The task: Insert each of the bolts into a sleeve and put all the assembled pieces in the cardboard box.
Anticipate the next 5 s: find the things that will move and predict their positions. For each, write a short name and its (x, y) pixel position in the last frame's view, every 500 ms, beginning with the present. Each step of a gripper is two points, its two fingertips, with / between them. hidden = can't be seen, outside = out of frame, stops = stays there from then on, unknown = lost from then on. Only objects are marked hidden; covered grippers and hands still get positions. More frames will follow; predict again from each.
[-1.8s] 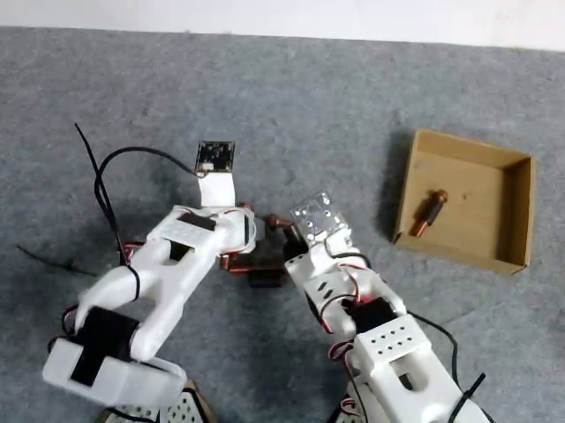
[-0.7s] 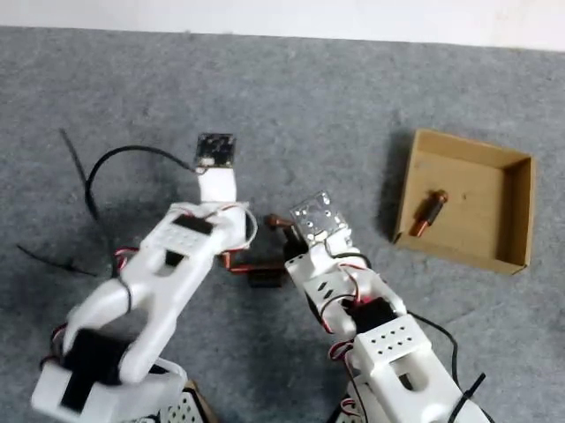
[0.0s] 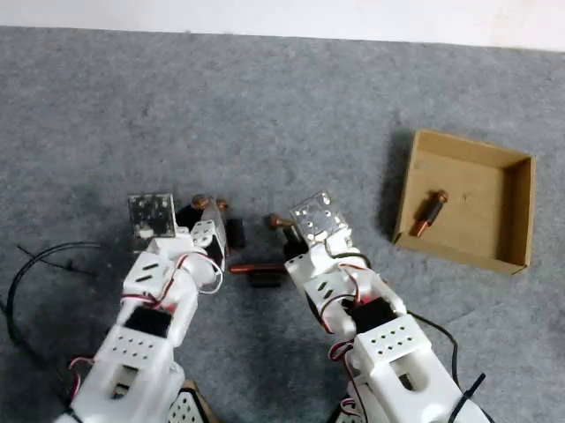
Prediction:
copper bolt: (212, 226) (190, 198) (198, 203) (205, 208) (212, 212) (219, 217) (233, 230) (263, 229) (349, 203) (428, 167) hidden
black sleeve: (297, 238) (270, 246) (260, 243) (250, 240) (245, 237) (245, 237) (245, 238) (261, 227) (348, 198) (430, 159) hidden
left gripper: (198, 209)/(212, 200) (172, 187)/(185, 171) (180, 191)/(192, 175) (187, 194)/(200, 179) (194, 197)/(207, 182) (200, 202)/(213, 187) (217, 217)/(229, 203) (177, 201)/(218, 176) (152, 186)/(173, 175) (143, 179)/(151, 176) (142, 177)/(150, 174)
right gripper: (286, 244)/(305, 234) (260, 252)/(276, 241) (248, 248)/(265, 235) (236, 243)/(254, 229) (230, 240)/(249, 225) (230, 240)/(249, 225) (232, 241)/(249, 226) (250, 229)/(267, 215) (335, 198)/(356, 191) (417, 160)/(440, 160) (443, 151)/(470, 156)

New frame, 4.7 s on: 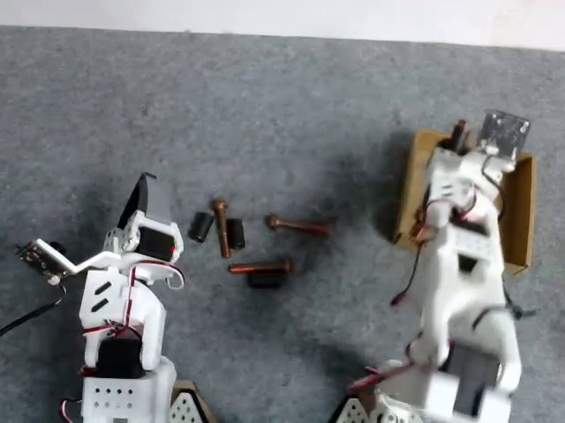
copper bolt: (455, 151) hidden hidden hidden (467, 208) stops
black sleeve: (457, 142) hidden hidden hidden (470, 199) stops
copper bolt with black sleeve: (431, 213) hidden hidden hidden (445, 219) stops
left gripper: (142, 177)/(150, 174) (142, 177)/(150, 174) (142, 177)/(150, 174) (144, 178)/(152, 175) (156, 183)/(163, 180) (163, 186)/(171, 183) (163, 186)/(171, 183) (163, 186)/(171, 183) (163, 186)/(171, 183) (163, 186)/(171, 183) (150, 186)/(158, 183)
right gripper: (444, 144)/(468, 146) (442, 156)/(471, 163) (439, 168)/(473, 179) (408, 181)/(448, 188) (374, 193)/(416, 198) (368, 196)/(410, 199) (368, 197)/(410, 201) (367, 198)/(410, 202) (367, 199)/(409, 203) (367, 199)/(409, 203) (308, 216)/(346, 210)

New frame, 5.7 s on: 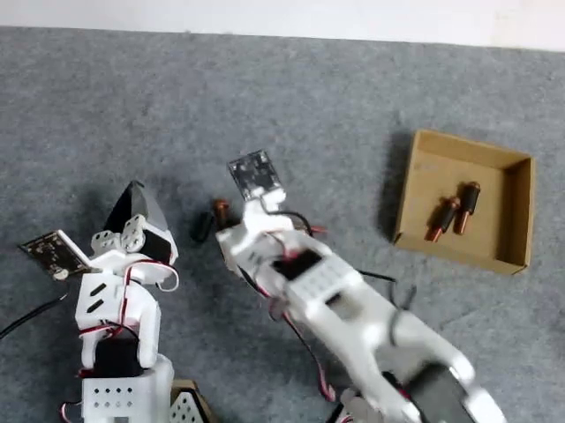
left gripper: (131, 185)/(139, 182) (130, 185)/(138, 182) (129, 185)/(137, 182) (129, 185)/(137, 182) (129, 185)/(137, 182) (137, 188)/(147, 185) (177, 204)/(200, 199) (218, 219)/(252, 212) (223, 227)/(253, 222) (218, 230)/(254, 222) (211, 226)/(232, 223)
right gripper: (225, 240)/(259, 221) (226, 241)/(258, 224) (227, 241)/(257, 228) (228, 239)/(252, 230) (230, 236)/(248, 230) (235, 235)/(253, 228) (251, 235)/(271, 227) (267, 235)/(289, 226) (270, 234)/(292, 226) (279, 237)/(301, 228) (282, 237)/(304, 229)

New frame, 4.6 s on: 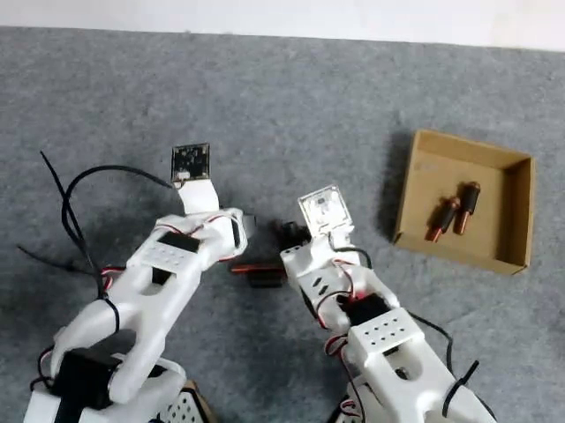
copper bolt: hidden (220, 228) (212, 229) (205, 230) (189, 209) (183, 201) (186, 202) (200, 207) (202, 208) (213, 210) (225, 213)
black sleeve: (293, 236) (293, 236) (293, 238) (292, 241) (276, 248) (270, 246) (271, 238) (263, 248) (261, 252) (261, 255) (260, 259)
left gripper: (216, 230)/(255, 221) (210, 226)/(226, 223) (203, 223)/(218, 219) (196, 220)/(211, 216) (178, 201)/(192, 193) (170, 193)/(185, 184) (174, 194)/(188, 186) (187, 199)/(201, 191) (189, 199)/(204, 192) (201, 201)/(216, 193) (213, 202)/(228, 195)
right gripper: (282, 237)/(304, 229) (282, 237)/(304, 229) (282, 239)/(303, 231) (282, 241)/(303, 233) (266, 251)/(286, 240) (258, 249)/(280, 236) (258, 240)/(280, 225) (250, 251)/(272, 235) (248, 254)/(269, 239) (247, 258)/(268, 243) (247, 261)/(267, 246)

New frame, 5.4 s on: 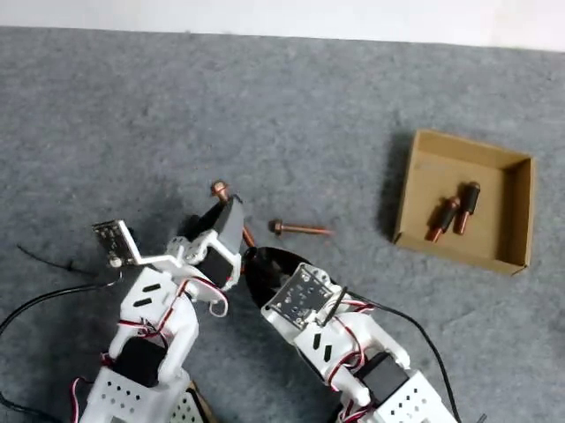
copper bolt: (234, 215) (231, 223) (231, 219) (227, 224) (225, 226) (237, 232) (250, 241) (260, 248) (277, 249) (327, 230) (388, 209)
black sleeve: (260, 262) (261, 260) (261, 260) (267, 258) (267, 258) (267, 258) (267, 258) (267, 258) (279, 251) (327, 226) (387, 204)
left gripper: (222, 204)/(237, 197) (222, 214)/(237, 207) (219, 212)/(234, 204) (215, 218)/(230, 210) (213, 220)/(227, 212) (224, 224)/(238, 216) (236, 231)/(250, 224) (238, 232)/(270, 223) (191, 210)/(228, 187) (149, 191)/(167, 176) (141, 185)/(149, 183)
right gripper: (246, 263)/(267, 249) (248, 262)/(268, 247) (248, 262)/(268, 247) (252, 260)/(273, 245) (252, 260)/(273, 245) (252, 260)/(273, 244) (252, 261)/(273, 245) (252, 261)/(274, 246) (264, 252)/(287, 237) (313, 224)/(337, 215) (374, 200)/(399, 198)

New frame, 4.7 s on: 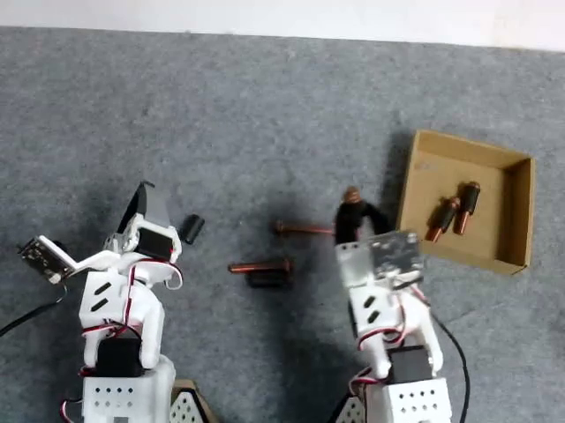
copper bolt: (355, 219) (410, 202) (426, 204) hidden (424, 216) stops
black sleeve: (354, 213) (410, 197) (430, 192) hidden (426, 213) stops
copper bolt: (261, 266) (261, 266) (261, 266) (261, 266) (261, 266) (261, 266) (261, 266) (261, 266) (249, 263) (232, 259) (232, 259)
black sleeve: (266, 279) (266, 279) (266, 279) (266, 279) (266, 279) hidden hidden hidden hidden (183, 345) (189, 361)
left gripper: (141, 186)/(149, 183) (140, 185)/(148, 182) (141, 187)/(149, 184) (141, 187)/(149, 184) (124, 189)/(132, 185) (110, 190)/(118, 187) (104, 190)/(112, 188) (104, 190)/(112, 188) (104, 190)/(112, 188) (101, 191)/(109, 188) (92, 193)/(100, 190)
right gripper: (341, 210)/(365, 204) (396, 193)/(422, 194) (418, 188)/(442, 195) (419, 187)/(453, 197) (318, 213)/(356, 208) (272, 271)/(309, 238) (255, 297)/(293, 255) (254, 295)/(290, 255) (254, 289)/(283, 257) (258, 283)/(279, 261) (265, 275)/(282, 259)

